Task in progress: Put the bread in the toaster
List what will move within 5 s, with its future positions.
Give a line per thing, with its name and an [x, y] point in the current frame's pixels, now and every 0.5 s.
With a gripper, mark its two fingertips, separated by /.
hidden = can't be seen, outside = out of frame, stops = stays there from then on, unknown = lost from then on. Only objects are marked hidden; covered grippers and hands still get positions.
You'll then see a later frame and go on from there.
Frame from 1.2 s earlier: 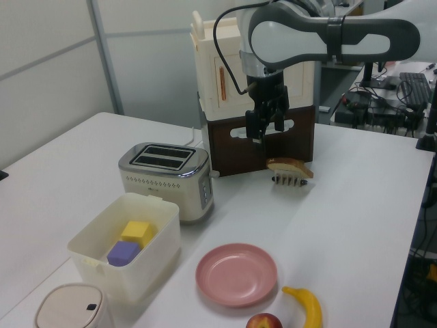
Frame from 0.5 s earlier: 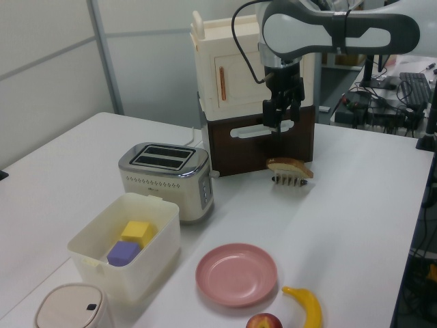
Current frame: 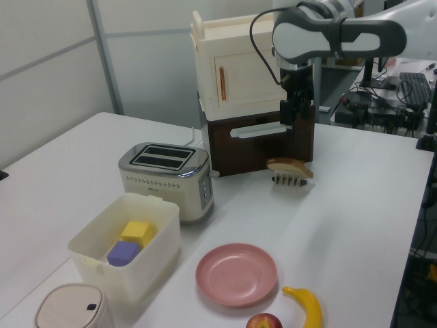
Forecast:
slice of bread: [290, 169] [290, 169] [290, 168] [287, 160] [267, 144] [226, 127] [182, 100] [157, 132] [152, 148] [155, 161] [156, 160]
gripper: [305, 120]/[291, 136] [301, 136]/[289, 154] [294, 158]/[289, 170] [293, 154]/[292, 156] [274, 136]/[273, 139] [240, 108]/[239, 110] [196, 95]/[194, 97] [165, 137]/[163, 139] [164, 142]/[162, 145] [177, 137]/[170, 145] [200, 137]/[185, 153]

